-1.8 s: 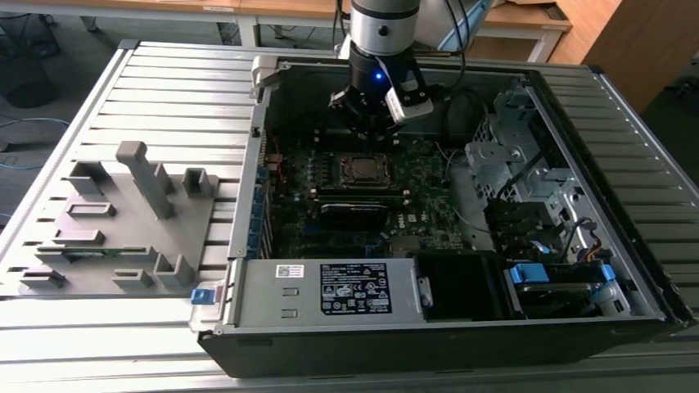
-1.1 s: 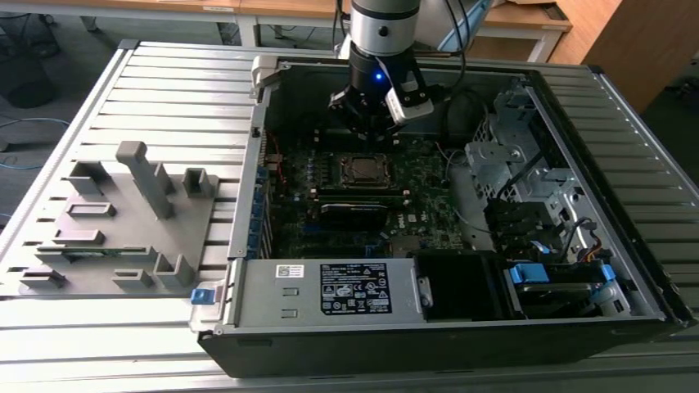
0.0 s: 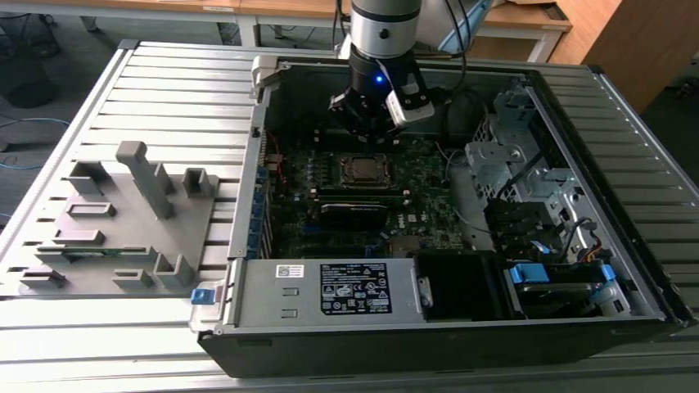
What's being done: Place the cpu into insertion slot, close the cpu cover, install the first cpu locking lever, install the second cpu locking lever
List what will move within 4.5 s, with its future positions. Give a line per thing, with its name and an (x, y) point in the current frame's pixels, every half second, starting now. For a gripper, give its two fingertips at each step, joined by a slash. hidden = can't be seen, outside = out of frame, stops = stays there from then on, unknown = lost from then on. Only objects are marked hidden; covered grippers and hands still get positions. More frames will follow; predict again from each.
gripper: (374, 152)/(374, 152) (374, 154)/(374, 154) (375, 157)/(374, 157) (375, 158)/(375, 158) (375, 160)/(375, 160) (376, 160)/(375, 160) (376, 162)/(375, 162) (375, 164)/(375, 164) (374, 165)/(374, 165) (370, 167)/(370, 167)

